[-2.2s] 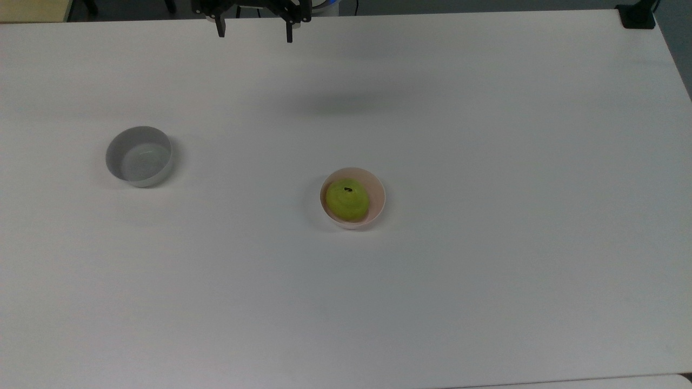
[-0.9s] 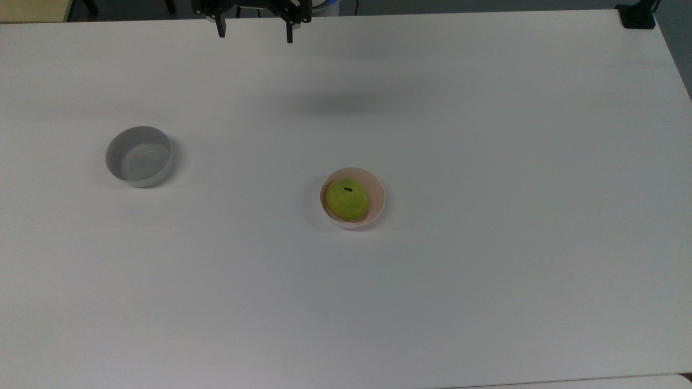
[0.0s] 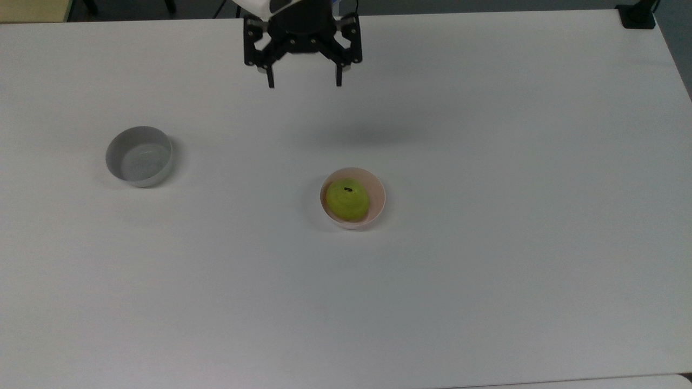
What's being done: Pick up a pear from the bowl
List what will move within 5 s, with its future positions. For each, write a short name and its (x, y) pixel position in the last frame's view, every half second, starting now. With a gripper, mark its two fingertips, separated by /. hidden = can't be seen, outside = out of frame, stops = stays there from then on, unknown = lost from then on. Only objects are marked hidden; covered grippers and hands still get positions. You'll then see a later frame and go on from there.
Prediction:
green pear: (347, 200) (347, 200) (347, 200) (347, 200) (347, 200) (347, 200) (347, 201) (353, 200) (353, 188) (345, 172) (293, 175)
gripper: (274, 82)/(335, 81) (307, 115)/(367, 110) (319, 155)/(373, 149) (324, 177)/(373, 170) (327, 194)/(373, 187) (326, 199)/(367, 193) (328, 200)/(364, 195) (333, 200)/(368, 194) (335, 191)/(371, 185) (330, 163)/(370, 158) (266, 166)/(307, 163)

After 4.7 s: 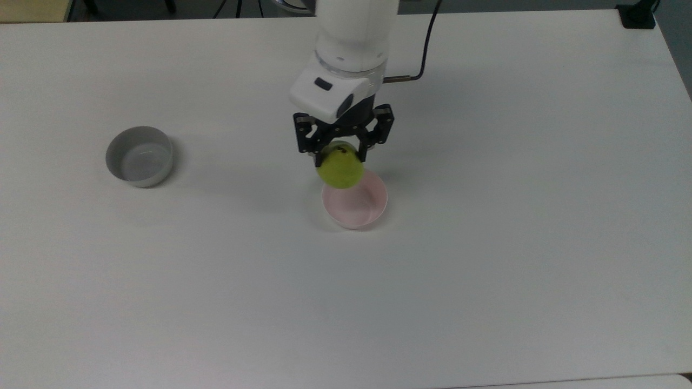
green pear: (341, 165) (265, 180) (226, 202) (229, 226) (227, 233) stops
gripper: (320, 162)/(360, 158) (231, 168)/(273, 167) (203, 195)/(244, 195) (209, 221)/(247, 220) (205, 228)/(243, 227) (198, 226)/(247, 226) (195, 198)/(250, 198) (229, 122)/(287, 122) (242, 55)/(304, 57) (249, 47)/(310, 53) (249, 44)/(309, 48)

